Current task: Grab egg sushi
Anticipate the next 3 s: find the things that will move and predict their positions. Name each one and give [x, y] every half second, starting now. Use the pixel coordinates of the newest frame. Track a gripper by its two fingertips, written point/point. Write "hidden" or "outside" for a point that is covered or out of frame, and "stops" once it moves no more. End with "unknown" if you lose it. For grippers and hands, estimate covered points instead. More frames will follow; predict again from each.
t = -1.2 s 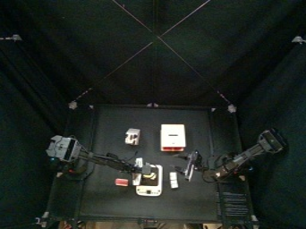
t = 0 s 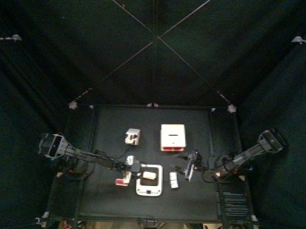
robot's left gripper: [143, 169]/[141, 180] [135, 168]/[133, 178] [134, 168]/[131, 178] [143, 170]/[139, 181] [151, 170]/[148, 181] stops

